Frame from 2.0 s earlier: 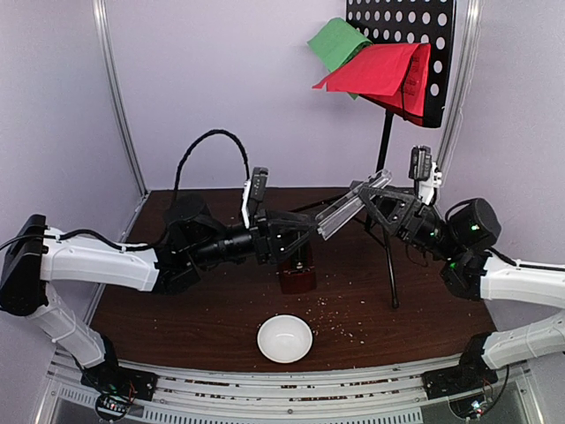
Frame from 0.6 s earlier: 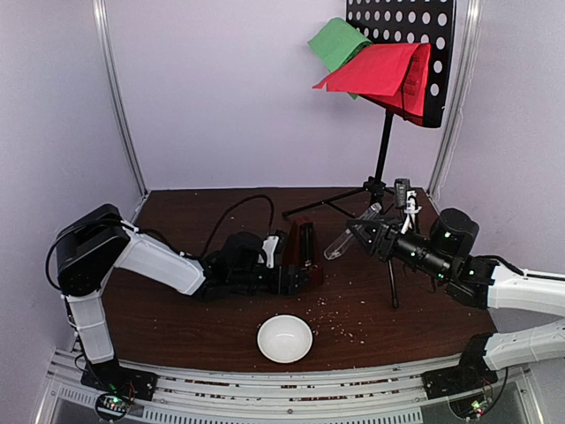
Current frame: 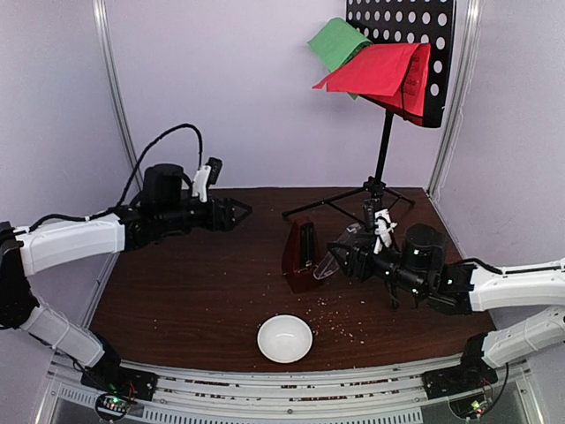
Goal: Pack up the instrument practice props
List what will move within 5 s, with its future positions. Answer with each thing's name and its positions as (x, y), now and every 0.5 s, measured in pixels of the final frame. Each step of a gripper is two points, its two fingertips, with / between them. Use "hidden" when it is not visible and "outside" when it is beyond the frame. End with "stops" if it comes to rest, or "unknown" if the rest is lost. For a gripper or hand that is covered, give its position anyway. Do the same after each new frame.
clear plastic metronome cover: (336, 253) (316, 259) (313, 253) (311, 253) (310, 253) (309, 253) stops
left gripper: (252, 208)/(248, 212) (179, 199)/(175, 204) (175, 202)/(170, 207) (173, 202)/(169, 208) (169, 202)/(166, 207) (169, 201)/(165, 207) (169, 202)/(165, 208) (169, 202)/(165, 208) (169, 202)/(165, 208) (168, 202)/(164, 208) (179, 210)/(178, 212)
right gripper: (328, 246)/(337, 242) (306, 253)/(316, 247) (303, 248)/(313, 244) (301, 249)/(312, 244) (299, 248)/(311, 243) (298, 247)/(310, 242) (297, 247)/(308, 241) (294, 245)/(306, 240) (293, 253)/(303, 246) (304, 269)/(313, 265) (329, 271)/(337, 269)

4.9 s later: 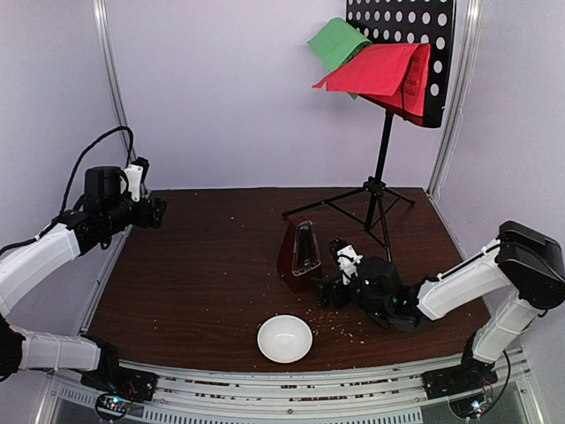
clear plastic metronome cover: (305, 250) (305, 250) (305, 250) (305, 250) (305, 250) (306, 249) (306, 248) (306, 245) (273, 240) stops
dark red metronome: (299, 257) (299, 257) (299, 257) (299, 257) (299, 257) (300, 257) (300, 256) (299, 254) (265, 249) (263, 249) (260, 248)
left gripper: (167, 202)/(163, 208) (209, 228)/(214, 224) (260, 234)/(265, 228) (302, 237)/(307, 230) (302, 236)/(308, 229) (303, 235)/(309, 228) (303, 235)/(308, 228) (300, 235)/(305, 227) (270, 233)/(274, 226) (245, 224)/(248, 218) (227, 222)/(230, 217)
right gripper: (313, 282)/(321, 280) (371, 243)/(378, 242) (387, 238)/(394, 239) (397, 238)/(405, 239) (396, 238)/(404, 239) (396, 237)/(404, 239) (397, 236)/(405, 238) (397, 236)/(405, 238) (397, 235)/(405, 238) (396, 239)/(404, 240) (396, 240)/(404, 241)

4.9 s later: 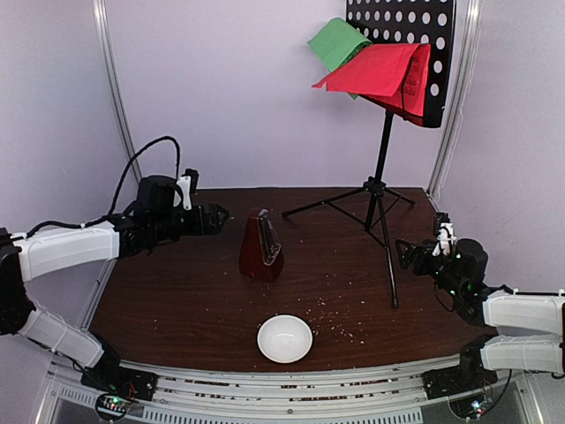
clear plastic metronome cover: (269, 239) (269, 239) (272, 239) (284, 238) (302, 236) (302, 236) (302, 236) (303, 235) (305, 233) (305, 230) (306, 227)
dark red metronome: (260, 248) (260, 248) (264, 249) (274, 249) (290, 250) (290, 250) (290, 250) (291, 250) (294, 249) (296, 246) (299, 244)
left gripper: (226, 216)/(229, 212) (231, 242)/(233, 236) (239, 258)/(240, 251) (252, 267)/(254, 260) (271, 276)/(275, 267) (281, 233)/(289, 225) (286, 235)/(288, 224) (294, 236)/(288, 221) (296, 231)/(290, 217) (298, 227)/(292, 215) (300, 223)/(294, 213)
right gripper: (395, 241)/(403, 242) (402, 236)/(409, 236) (404, 234)/(411, 234) (403, 236)/(410, 236) (402, 238)/(409, 238) (400, 238)/(407, 238) (397, 240)/(404, 239) (393, 238)/(401, 237) (381, 235)/(389, 232) (341, 251)/(348, 245) (301, 267)/(306, 259)

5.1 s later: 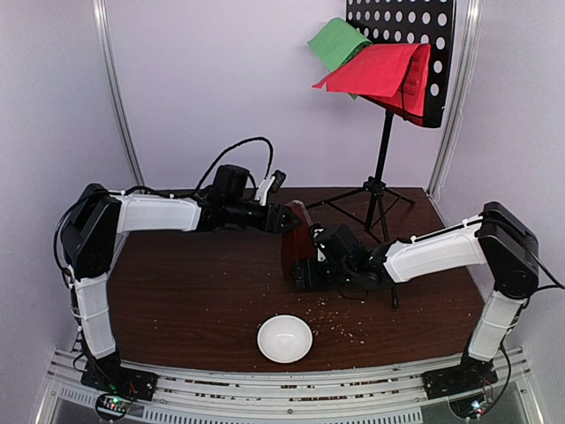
clear plastic metronome cover: (306, 227) (306, 225) (306, 226) (309, 233) (313, 243) (310, 244) (296, 248) (287, 252) (287, 251) (287, 251) (254, 239)
dark red metronome: (299, 244) (299, 242) (298, 243) (299, 249) (300, 257) (297, 257) (285, 259) (276, 261) (277, 260) (278, 260) (250, 248)
left gripper: (300, 223)/(295, 213) (300, 221)/(295, 212) (300, 222)/(295, 213) (301, 231)/(296, 220) (298, 248)/(291, 231) (284, 252)/(269, 231) (276, 243)/(262, 227) (283, 238)/(277, 228) (286, 233)/(282, 225) (285, 235)/(284, 226) (251, 225)/(250, 216)
right gripper: (294, 270)/(298, 261) (292, 272)/(296, 261) (296, 273)/(298, 261) (310, 266)/(315, 257) (333, 259)/(340, 251) (323, 267)/(330, 257) (302, 278)/(308, 268) (303, 267)/(309, 260) (343, 250)/(350, 244) (393, 238)/(398, 233) (397, 238)/(402, 233)

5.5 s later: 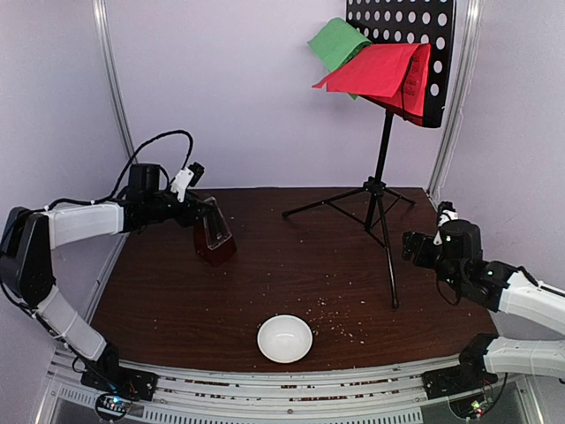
black tripod music stand: (388, 122) (388, 122) (388, 122) (388, 122) (388, 122) (389, 122) (385, 128) (356, 137) (340, 135) stops
green music sheet: (340, 51) (340, 51) (340, 51) (340, 51) (340, 51) (339, 52) (328, 56) (282, 68) (260, 70) (261, 70) (266, 68)
red music sheet: (383, 76) (383, 76) (383, 76) (383, 76) (383, 76) (384, 77) (390, 86) (377, 97) (362, 97) stops
left gripper: (213, 209)/(210, 201) (216, 202)/(210, 194) (203, 135)/(201, 131) (176, 176)/(172, 172) (170, 175)/(166, 172) (172, 177)/(169, 173) (174, 180)/(170, 176) (176, 183)/(172, 180) (181, 186)/(177, 183) (237, 219)/(225, 211) (303, 258)/(286, 242)
right gripper: (403, 238)/(407, 233) (403, 238)/(408, 233) (397, 208)/(404, 203) (383, 154)/(392, 148) (375, 132)/(384, 128) (373, 131)/(380, 127) (368, 141)/(375, 136) (337, 158)/(342, 150) (333, 172)/(340, 163) (374, 186)/(381, 179) (417, 193)/(421, 189)

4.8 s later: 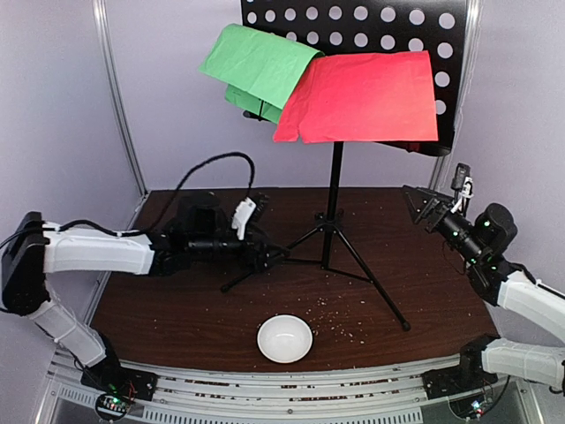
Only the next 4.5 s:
black tripod music stand: (340, 135) (343, 132) (342, 131) (341, 131) (332, 128) (316, 124) stops
green music sheet: (261, 70) (268, 66) (267, 66) (266, 67) (257, 71) (244, 74) stops
red music sheet: (362, 98) (362, 94) (360, 94) (360, 94) (361, 92) (356, 87) (356, 87) (356, 87) (356, 87) (355, 82)
left gripper: (290, 254)/(271, 239) (312, 260)/(297, 243) (310, 253)/(297, 239) (307, 246)/(296, 235) (297, 244)/(290, 238) (283, 237)/(272, 229) (270, 211)/(246, 199) (280, 173)/(260, 166) (291, 135)/(274, 133) (289, 110)/(279, 105)
right gripper: (403, 189)/(408, 185) (425, 196)/(430, 192) (423, 199)/(428, 195) (421, 202)/(426, 198) (418, 204)/(423, 200) (414, 208)/(420, 204) (422, 205)/(427, 201) (423, 203)/(428, 199) (425, 202)/(430, 197) (424, 196)/(429, 193)

